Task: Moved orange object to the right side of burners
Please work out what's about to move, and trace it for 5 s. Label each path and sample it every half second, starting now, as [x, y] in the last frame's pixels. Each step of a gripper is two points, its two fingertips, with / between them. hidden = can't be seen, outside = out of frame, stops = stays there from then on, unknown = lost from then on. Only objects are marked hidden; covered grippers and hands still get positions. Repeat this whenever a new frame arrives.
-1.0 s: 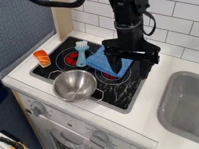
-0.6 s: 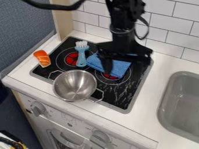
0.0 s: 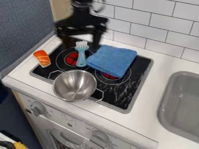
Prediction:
orange salmon sushi: [42, 58] [42, 58] [42, 58] [42, 58] [42, 58] [42, 58] [46, 54] [52, 48] [76, 50] [106, 53] [136, 57]
black robot gripper: [67, 48]/[95, 49] [43, 51]/[66, 45] [35, 55]/[55, 47] [35, 58]/[54, 50] [34, 61]/[52, 53] [34, 64]/[50, 56] [38, 59]/[54, 53] [43, 54]/[59, 48] [68, 54]/[84, 51] [97, 56]/[114, 55] [127, 58]/[145, 60]

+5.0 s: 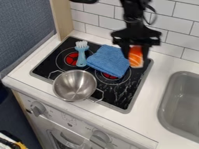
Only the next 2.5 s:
orange salmon sushi: [136, 57] [148, 70] [153, 76] [155, 77] stops
black robot gripper: [127, 58]/[145, 60] [138, 71]/[156, 75] [143, 77]/[161, 81] [142, 76]/[165, 81] [138, 63]/[164, 69] [113, 48]/[135, 56]

